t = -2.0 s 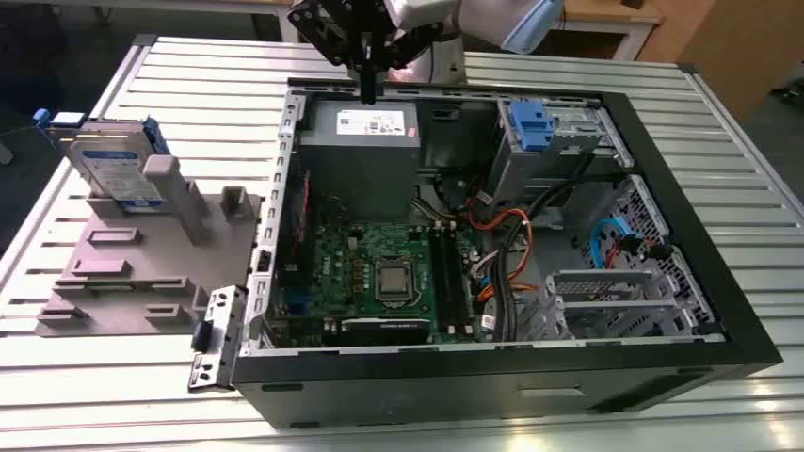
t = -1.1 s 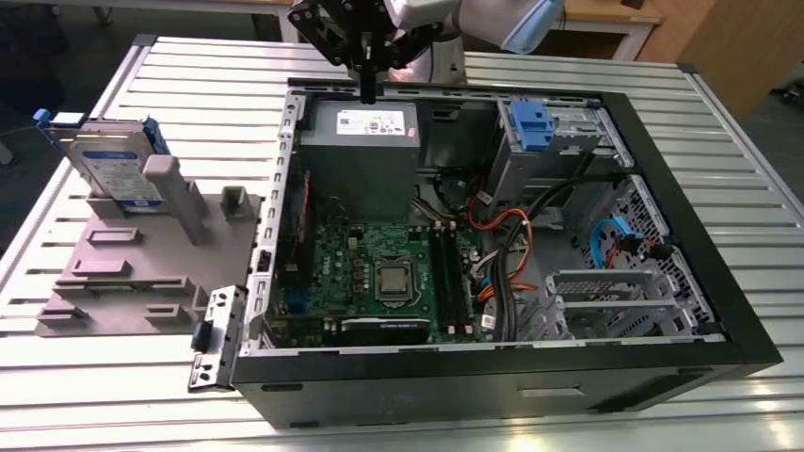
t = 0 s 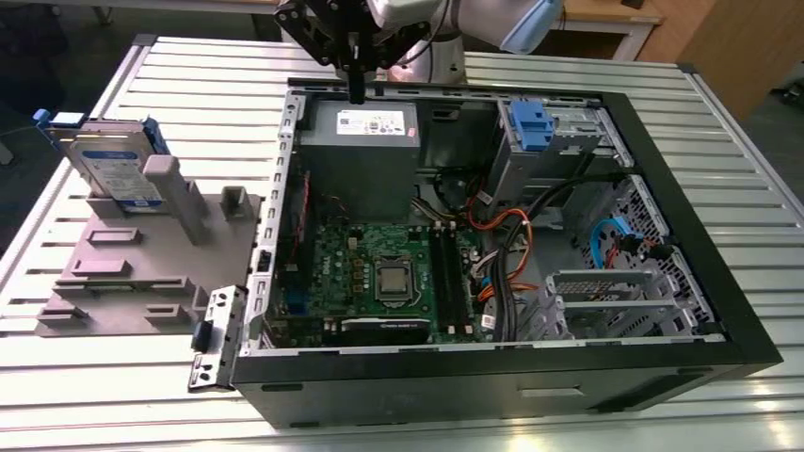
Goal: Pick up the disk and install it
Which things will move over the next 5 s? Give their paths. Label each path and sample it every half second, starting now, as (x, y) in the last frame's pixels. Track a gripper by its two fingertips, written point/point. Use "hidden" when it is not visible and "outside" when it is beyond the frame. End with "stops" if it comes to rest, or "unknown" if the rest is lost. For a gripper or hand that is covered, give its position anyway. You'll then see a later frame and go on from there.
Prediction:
gripper: (362, 110)/(362, 110) (353, 110)/(352, 110) (350, 110)/(349, 110) (349, 110)/(349, 110) (348, 110)/(348, 110) (346, 110)/(346, 110) (345, 110)/(344, 110) (345, 110)/(344, 110) (341, 111)/(341, 111) stops

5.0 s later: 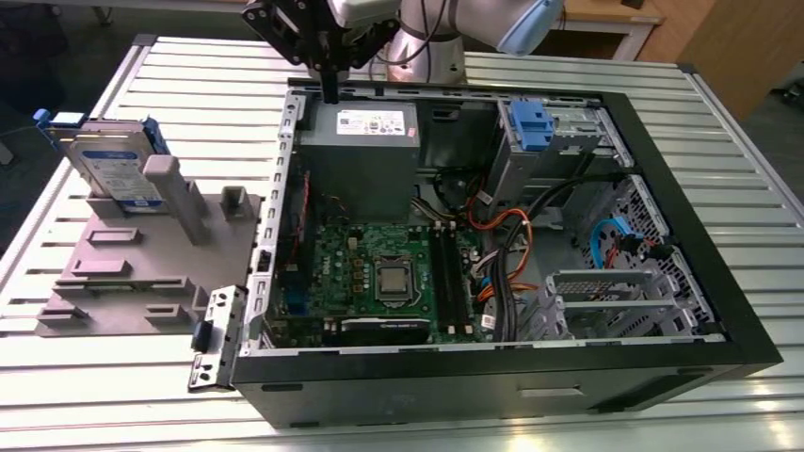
gripper: (336, 111)/(335, 111) (333, 111)/(332, 111) (330, 111)/(329, 111) (329, 111)/(328, 111) (328, 111)/(327, 111) (327, 111)/(326, 111) (326, 111)/(325, 111) (323, 111)/(322, 111) (317, 111)/(317, 111) (310, 111)/(310, 111) (302, 111)/(302, 111)

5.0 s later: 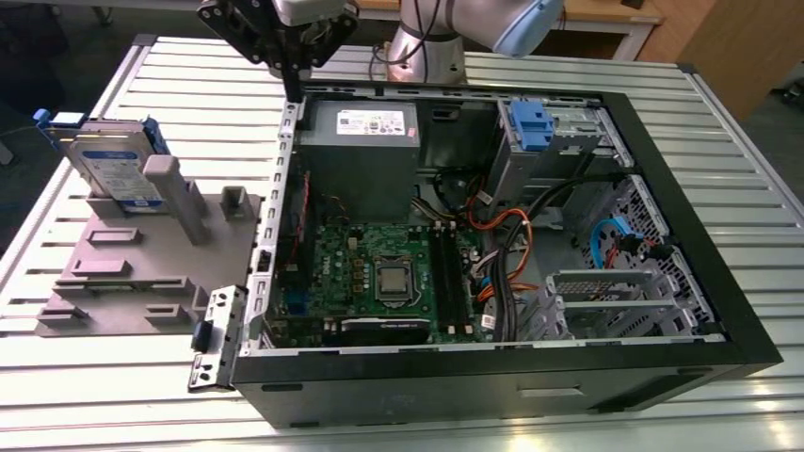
gripper: (302, 111)/(302, 111) (293, 111)/(293, 111) (285, 112)/(284, 112) (283, 112)/(282, 112) (281, 112)/(280, 112) (280, 112)/(280, 112) (280, 112)/(279, 112) (272, 112)/(271, 112) (262, 113)/(262, 113) (252, 114)/(251, 114) (243, 115)/(242, 115)

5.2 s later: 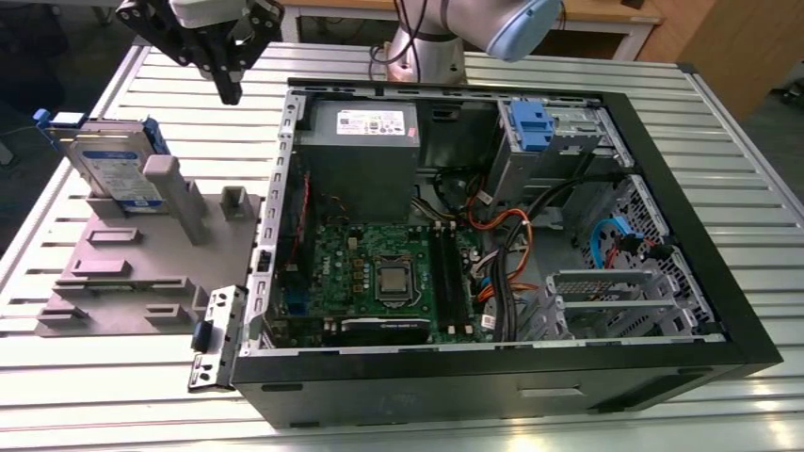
gripper: (239, 116)/(239, 116) (232, 117)/(231, 117) (230, 117)/(230, 117) (230, 117)/(230, 117) (229, 117)/(229, 117) (224, 117)/(223, 117) stops

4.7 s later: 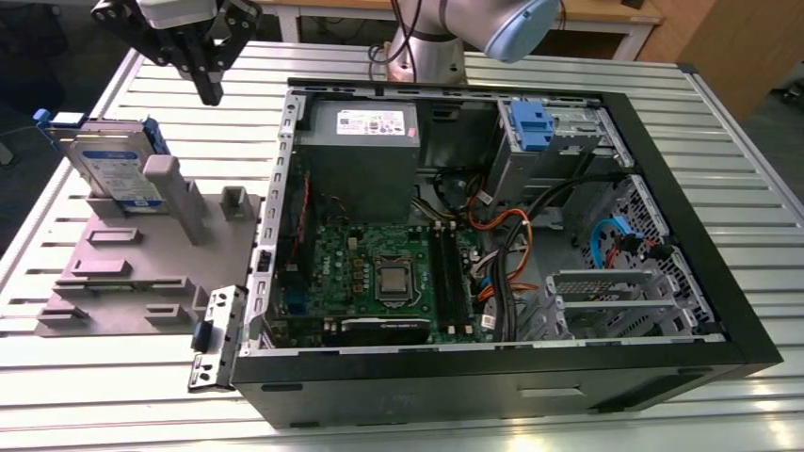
gripper: (220, 117)/(220, 117) (218, 118)/(217, 118) (209, 120)/(209, 120) (196, 121)/(195, 121) (180, 123)/(180, 123) (165, 124)/(164, 124) (153, 124)/(152, 124) (143, 124)/(143, 124) (130, 125)/(130, 125) (119, 126)/(118, 126) (110, 131)/(109, 131)

